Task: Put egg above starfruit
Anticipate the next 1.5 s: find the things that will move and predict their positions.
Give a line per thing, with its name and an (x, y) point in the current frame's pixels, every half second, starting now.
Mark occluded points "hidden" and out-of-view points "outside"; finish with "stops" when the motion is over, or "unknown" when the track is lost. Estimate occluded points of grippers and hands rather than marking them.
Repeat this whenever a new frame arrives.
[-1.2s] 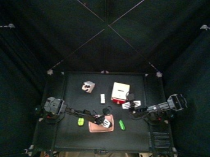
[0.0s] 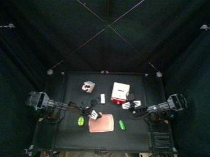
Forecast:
brown egg: (99, 115) (93, 110) (87, 105) (85, 103)
robot's left gripper: (98, 114) (92, 109) (86, 104) (84, 102)

